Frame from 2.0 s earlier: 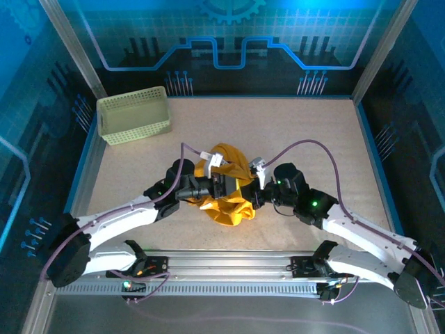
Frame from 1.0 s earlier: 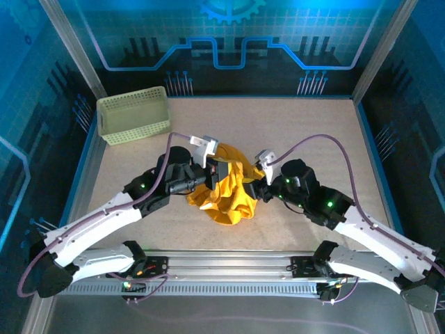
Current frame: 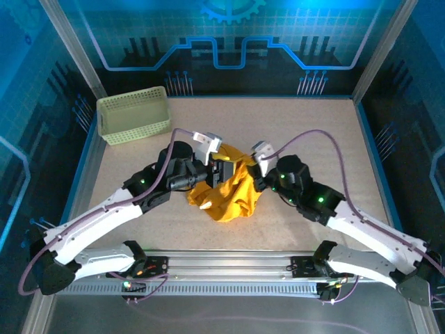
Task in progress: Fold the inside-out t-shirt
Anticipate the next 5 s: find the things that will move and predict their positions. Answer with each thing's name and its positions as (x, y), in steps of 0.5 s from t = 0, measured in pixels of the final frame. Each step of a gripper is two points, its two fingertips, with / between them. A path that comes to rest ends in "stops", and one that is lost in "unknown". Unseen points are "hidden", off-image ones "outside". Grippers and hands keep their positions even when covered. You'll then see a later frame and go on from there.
yellow t-shirt: (226, 182) (240, 185) (238, 186) (236, 185) (222, 177) (207, 170) (218, 175) (229, 181) (229, 184) (227, 188) (226, 191)
robot's left gripper: (229, 159)/(235, 163) (196, 172)/(216, 172) (193, 183)/(209, 184) (202, 181)/(202, 181) (180, 147)/(180, 147) (223, 151)/(225, 151) (212, 183)/(232, 188) (207, 202)/(227, 214) (216, 194)/(218, 195) (205, 175)/(205, 175) (187, 179)/(202, 179)
robot's right gripper: (248, 161)/(249, 161) (296, 180)/(297, 180) (293, 180)/(310, 187) (264, 194)/(277, 193) (263, 155)/(264, 155) (282, 154)/(287, 156) (260, 173)/(275, 172) (255, 199)/(270, 201) (255, 203)/(256, 203) (275, 183)/(276, 183) (267, 184)/(276, 182)

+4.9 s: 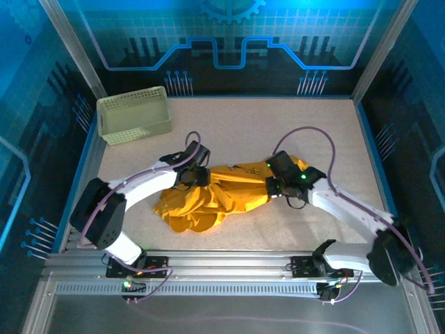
robot's left gripper: (196, 178)/(205, 179) (190, 175)/(208, 177) (208, 179)/(217, 181) (206, 180)/(216, 183) (209, 178)/(210, 178) (218, 171)/(219, 171) (223, 172)/(223, 172) (207, 167)/(207, 167) (206, 167)/(206, 167) (192, 164)/(212, 166) (191, 170)/(207, 168)
robot's right gripper: (274, 185)/(275, 185) (259, 175)/(273, 172) (254, 178)/(267, 174) (254, 178)/(268, 175) (255, 180)/(269, 176) (244, 190)/(253, 187) (233, 182)/(242, 178) (239, 175)/(239, 175) (245, 177)/(245, 177) (249, 171)/(260, 169) (234, 188)/(245, 183)

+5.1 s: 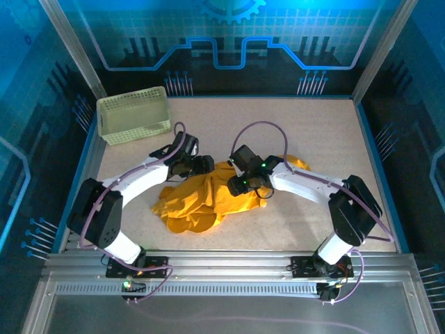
robot's left gripper: (195, 169)/(210, 166) (202, 168)/(211, 166) (208, 166)/(208, 166) (203, 145)/(203, 144) (203, 156)/(203, 156) (205, 160)/(205, 160) (204, 161)/(204, 160) (204, 160)/(216, 159) (194, 169)/(214, 169) (196, 176)/(216, 175) (204, 179)/(222, 178)
robot's right gripper: (233, 188)/(244, 183) (228, 182)/(237, 178) (236, 178)/(237, 177) (249, 169)/(249, 169) (244, 204)/(254, 198) (227, 184)/(238, 178) (235, 181)/(236, 181) (253, 186)/(253, 186) (241, 178)/(256, 172) (236, 179)/(248, 172) (251, 166)/(264, 163)

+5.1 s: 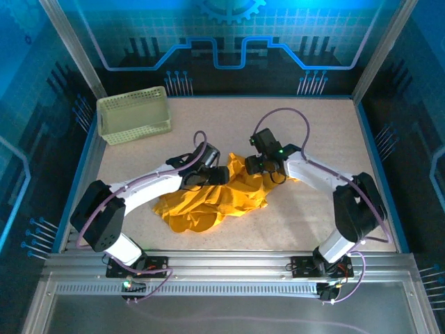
robot's left gripper: (207, 177)/(224, 176) (205, 178)/(223, 178) (202, 180)/(220, 180) (201, 178)/(219, 177) (217, 171)/(228, 171) (234, 175)/(242, 174) (232, 177)/(239, 175) (237, 175)/(243, 173) (238, 176)/(244, 175) (240, 176)/(243, 175) (239, 177)/(239, 177)
robot's right gripper: (251, 166)/(265, 162) (242, 175)/(252, 171) (247, 180)/(256, 175) (250, 169)/(251, 168) (247, 178)/(248, 178) stops

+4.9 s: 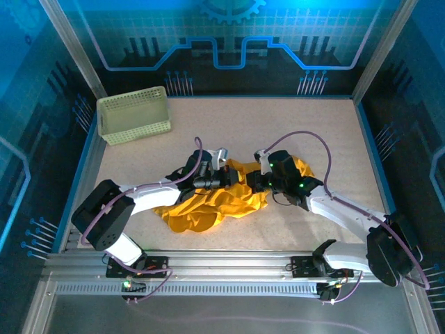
yellow t-shirt: (228, 191) (227, 190) (225, 190) (225, 190) (224, 182) (226, 189) (227, 190) stops
robot's left gripper: (240, 177)/(240, 177) (221, 165)/(221, 165) (182, 167)/(182, 167) (181, 171)/(181, 171) (170, 148)/(171, 148) (184, 160)/(185, 160) (199, 172)/(199, 172) (198, 171)/(198, 171) (198, 171)/(198, 171) (179, 170)/(195, 169) (155, 194)/(171, 188)
robot's right gripper: (247, 177)/(247, 177) (247, 178)/(258, 175) (254, 183)/(266, 180) (250, 193)/(256, 192) (269, 155)/(270, 155) (275, 180)/(277, 180) (257, 181)/(270, 174) (210, 186)/(219, 171) (201, 177)/(205, 169) (220, 166)/(220, 166) (272, 173)/(273, 173)

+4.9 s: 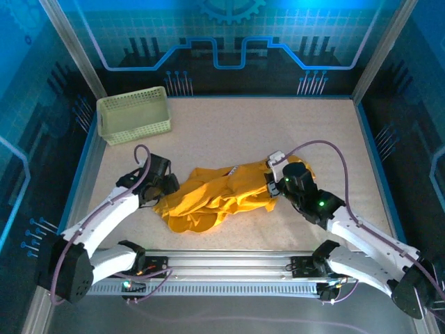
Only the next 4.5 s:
yellow t-shirt: (229, 191) (229, 191) (229, 191) (241, 174) (250, 157) (252, 183) stops
robot's left gripper: (156, 190)/(172, 184) (158, 205)/(170, 200) (164, 205)/(166, 205) (154, 160)/(154, 160) (166, 129)/(166, 129) (177, 171)/(188, 165) (171, 168)/(185, 163) (174, 165)/(187, 163) (174, 166)/(191, 165) (157, 164)/(168, 161)
robot's right gripper: (268, 171)/(268, 170) (279, 171)/(279, 171) (280, 167)/(280, 167) (307, 136)/(308, 136) (335, 123)/(336, 123) (317, 148)/(318, 148) stops

